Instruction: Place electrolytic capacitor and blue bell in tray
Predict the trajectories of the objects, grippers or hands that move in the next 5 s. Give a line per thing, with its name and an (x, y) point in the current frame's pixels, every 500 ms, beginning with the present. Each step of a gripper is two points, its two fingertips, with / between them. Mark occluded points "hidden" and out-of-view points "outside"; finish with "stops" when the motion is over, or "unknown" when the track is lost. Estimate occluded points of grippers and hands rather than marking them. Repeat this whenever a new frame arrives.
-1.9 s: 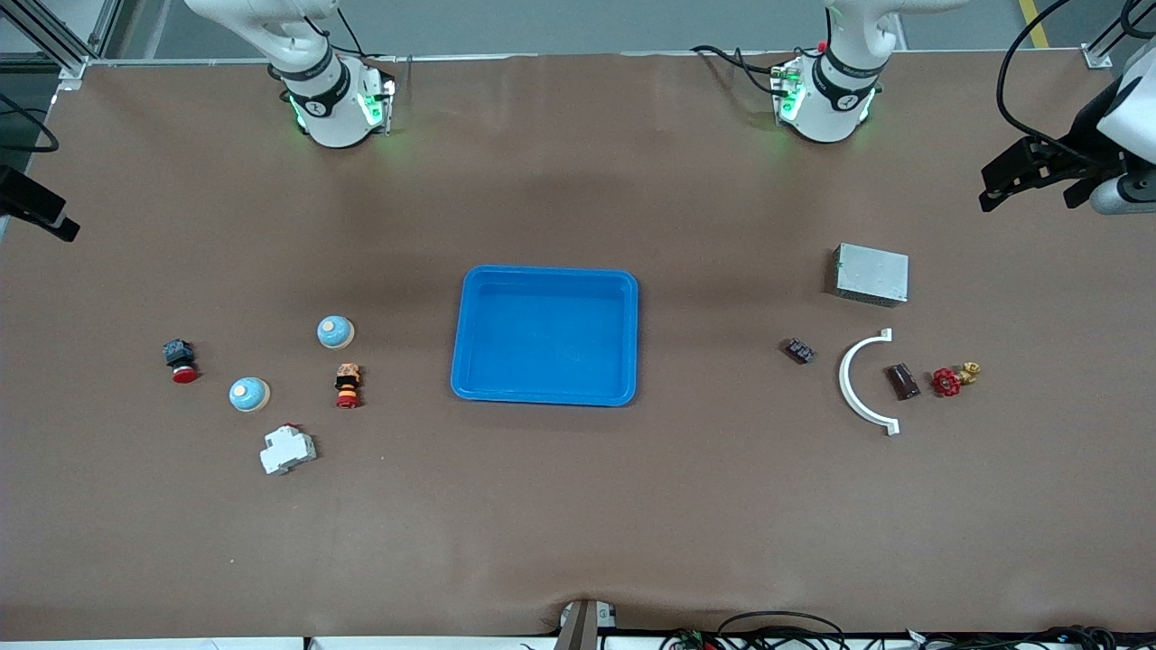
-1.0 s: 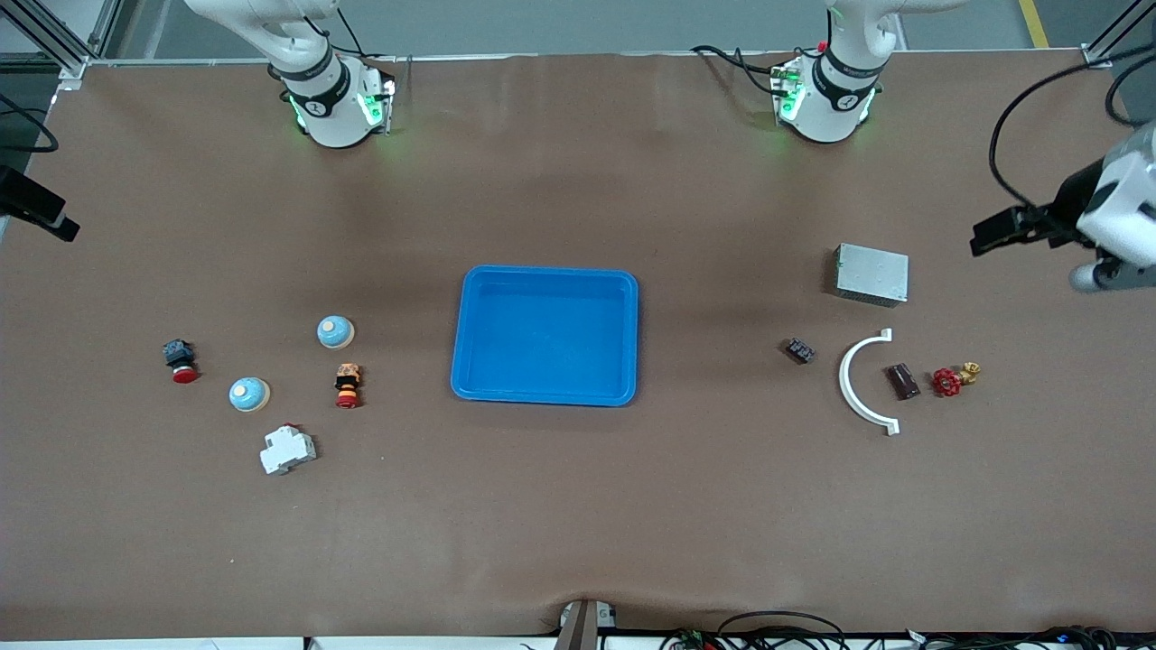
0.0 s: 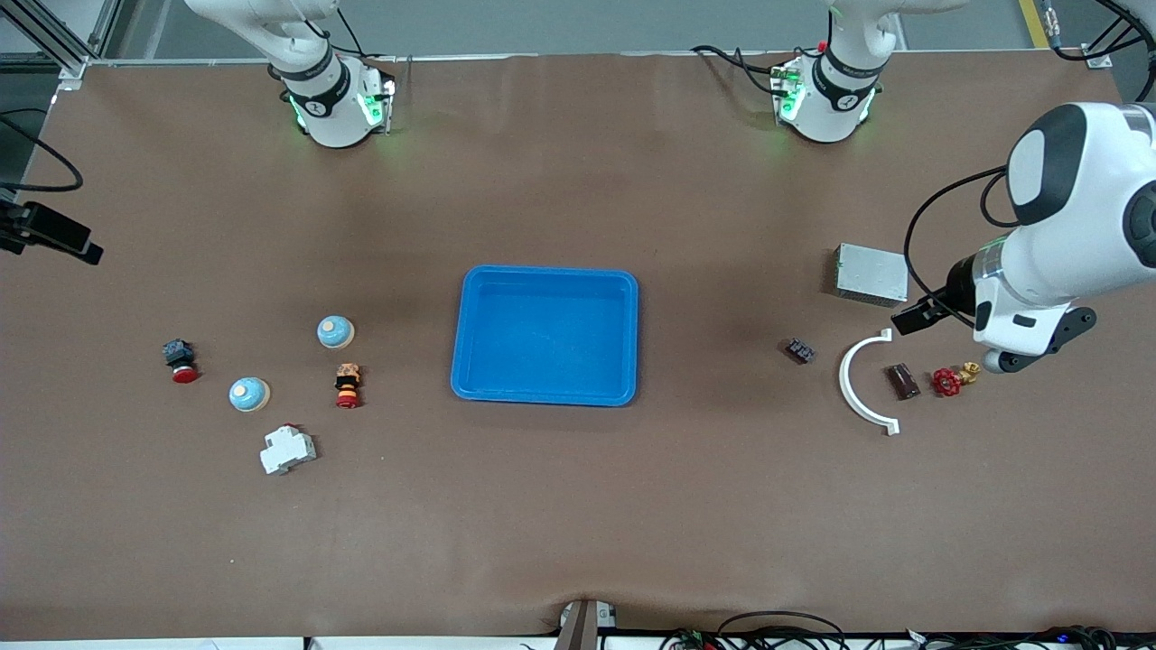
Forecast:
blue bell: (249, 394) (249, 394) (249, 394) (249, 394) (249, 394) (249, 394) (249, 394) (252, 389) (256, 382) (261, 374) (321, 353)
small black capacitor: (798, 350) (798, 350) (798, 350) (798, 350) (798, 350) (798, 350) (798, 350) (763, 349) (702, 346) (641, 344) (620, 337)
robot's left gripper: (899, 322)/(949, 291) (860, 337)/(900, 300) (823, 357)/(854, 319) (790, 368)/(815, 332) (782, 369)/(805, 336) (788, 360)/(799, 343) (791, 362)/(800, 349) (771, 364)/(779, 349) (710, 367)/(717, 352) (628, 359)/(636, 344) (597, 332)/(605, 318)
robot's right gripper: (27, 248)/(97, 257) (62, 279)/(128, 287) (115, 308)/(174, 316) (186, 316)/(235, 324) (196, 354)/(244, 358) (210, 391)/(255, 395) (222, 394)/(266, 398) (223, 395)/(268, 399) (244, 397)/(275, 401) (248, 383)/(280, 385) (298, 341)/(333, 350)

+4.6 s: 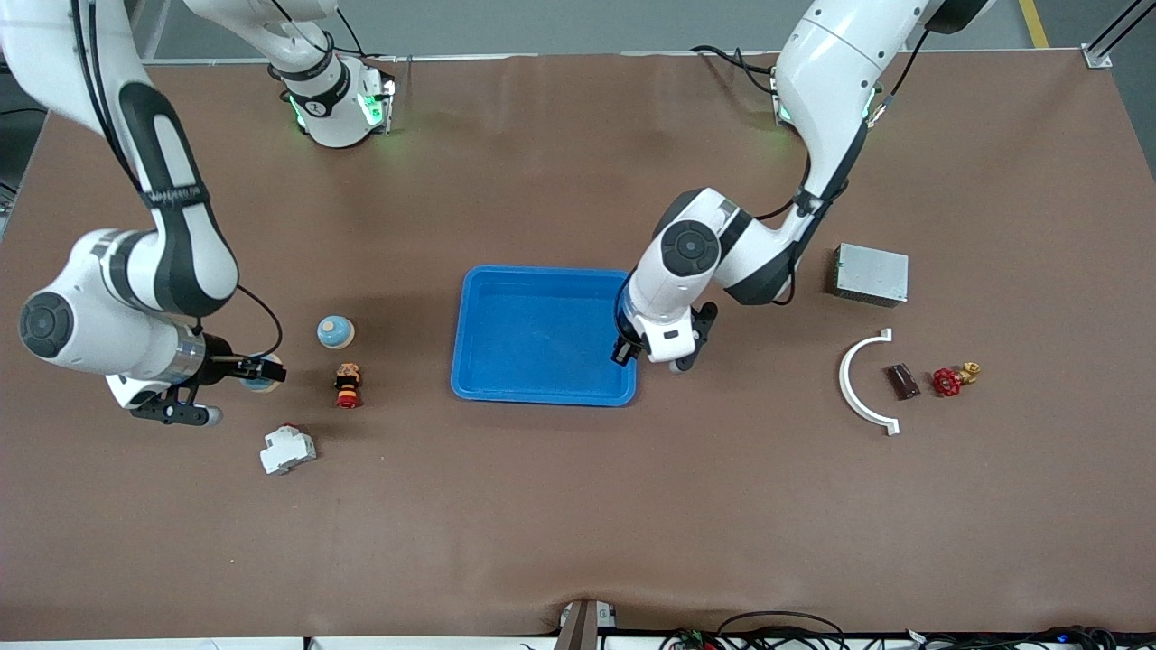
blue bell: (262, 372) (342, 346) (418, 321) (468, 309) (490, 304) (500, 301) (509, 301) stops
dark brown capacitor: (903, 381) (903, 381) (903, 381) (903, 381) (903, 381) (903, 381) (903, 381) (903, 381) (900, 372) (896, 361) (885, 352)
robot's left gripper: (618, 354)/(626, 340) (600, 330)/(609, 314) (626, 351)/(647, 309) (721, 376)/(743, 329) (816, 375)/(843, 331) (882, 378)/(916, 340) (908, 385)/(946, 357) (899, 389)/(931, 366) (901, 382)/(915, 372) (906, 372)/(921, 361) (846, 352)/(861, 339)
robot's right gripper: (249, 372)/(282, 375) (330, 332)/(365, 343) (405, 314)/(438, 330) (458, 301)/(487, 318) (487, 288)/(514, 305) (498, 283)/(524, 300) (499, 289)/(524, 306) (502, 296)/(527, 312) (504, 298)/(529, 314) stops

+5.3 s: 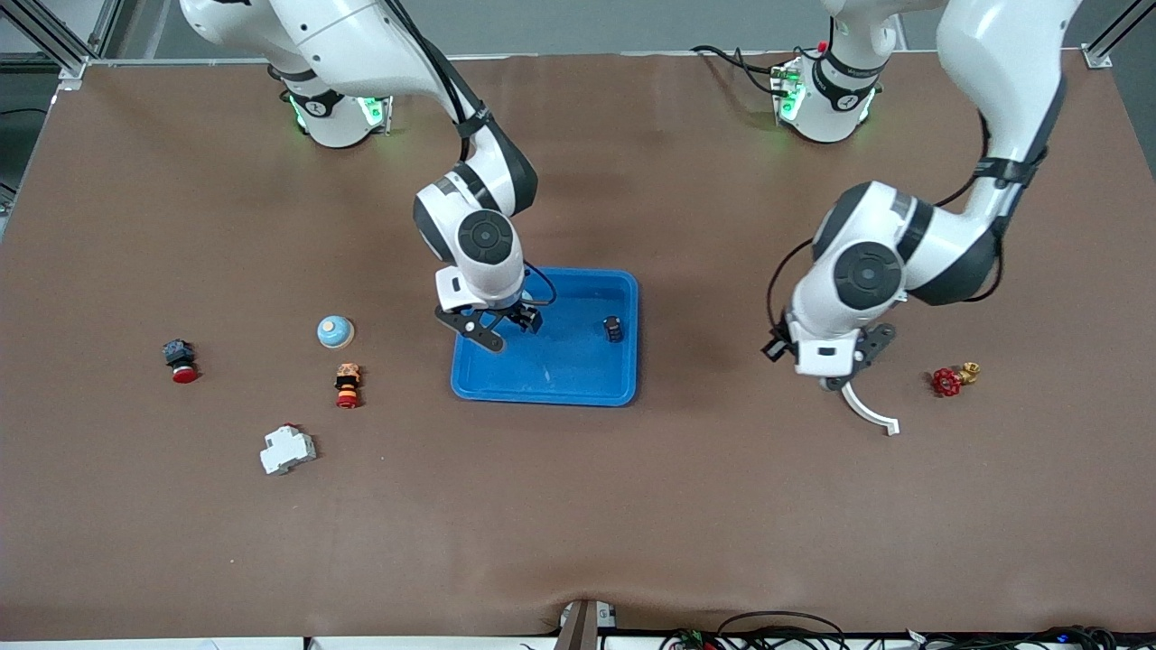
robot's left gripper: (779, 344)/(793, 330) (693, 346)/(705, 331) (637, 365)/(647, 350) (601, 371)/(609, 356) (594, 390)/(612, 354) (682, 403)/(713, 358) (806, 402)/(852, 361) (928, 364)/(989, 332) (1011, 296)/(1084, 282) (1030, 251)/(1104, 242) (1032, 248)/(1108, 239)
robot's right gripper: (484, 303)/(524, 326) (408, 329)/(455, 346) (313, 337)/(364, 345) (289, 331)/(338, 336) (275, 338)/(322, 340) (297, 340)/(342, 341) (314, 340)/(358, 341) stops

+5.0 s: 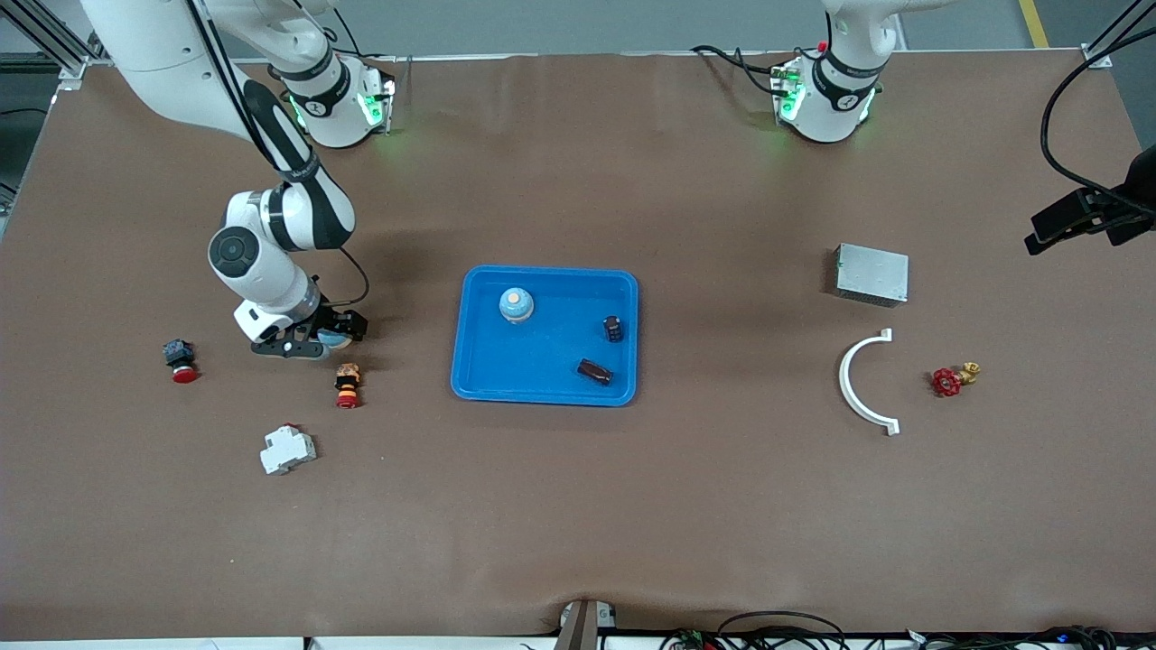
blue bell: (334, 332) (334, 332) (325, 325) (372, 321) (419, 321) (467, 341) (492, 348) (504, 351) stops
robot's right gripper: (314, 334)/(357, 336) (319, 336)/(355, 338) (310, 327)/(342, 328) (343, 318)/(374, 323) (412, 318)/(443, 328) (458, 335)/(487, 349) (488, 345)/(516, 360) (494, 344)/(522, 359) stops

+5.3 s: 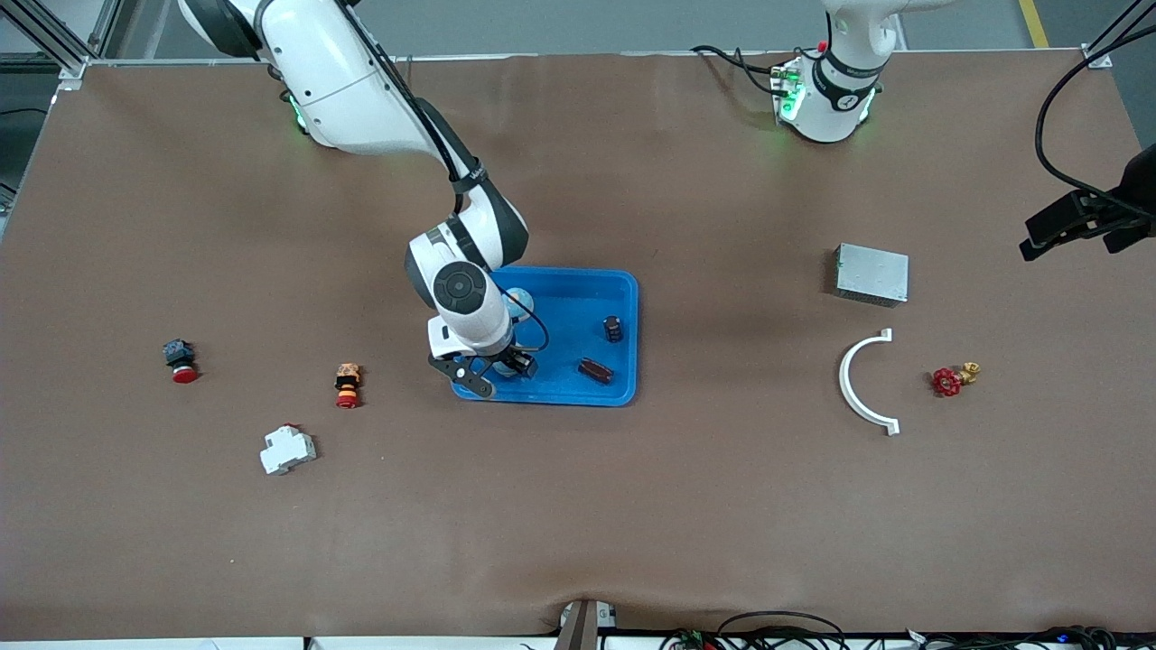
robot's right gripper: (490, 351)/(523, 371) (487, 351)/(524, 373) (489, 352)/(527, 375) (467, 353)/(511, 377) (352, 377)/(405, 393) (196, 379)/(255, 381) (108, 351)/(176, 349) (44, 320)/(118, 321) outside/(66, 294) (5, 263)/(82, 264) (16, 256)/(91, 259)

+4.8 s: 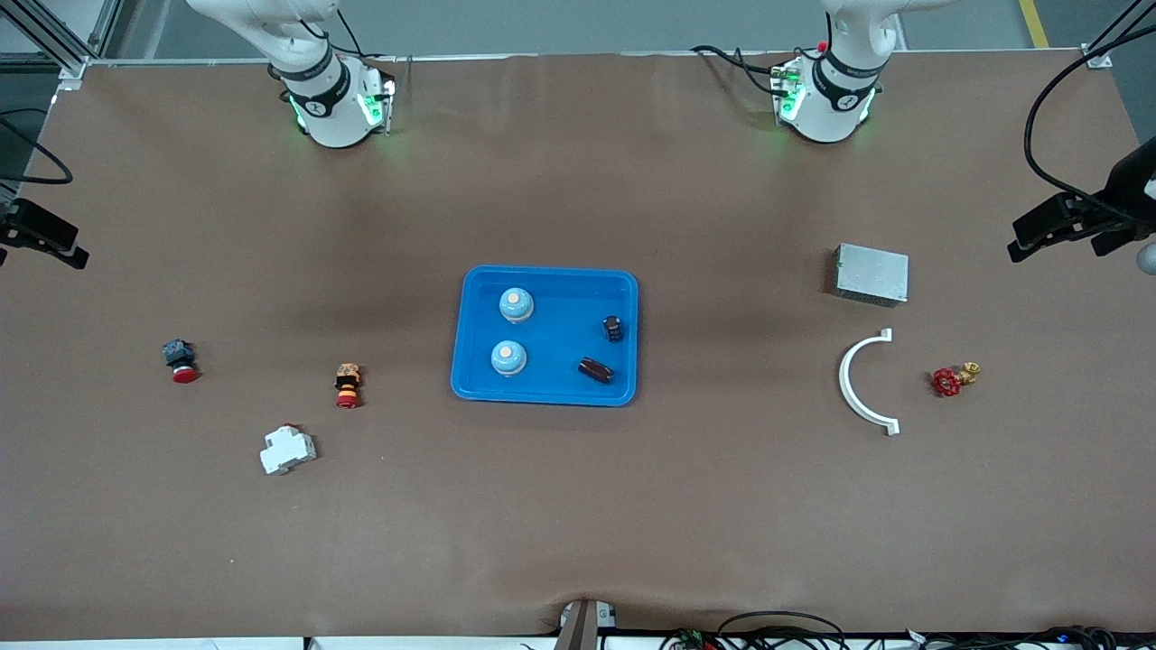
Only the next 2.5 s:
robot's left gripper: (1015, 256)/(1092, 250) (1007, 256)/(1083, 251) (1003, 256)/(1079, 250) (998, 235)/(1075, 230) stops

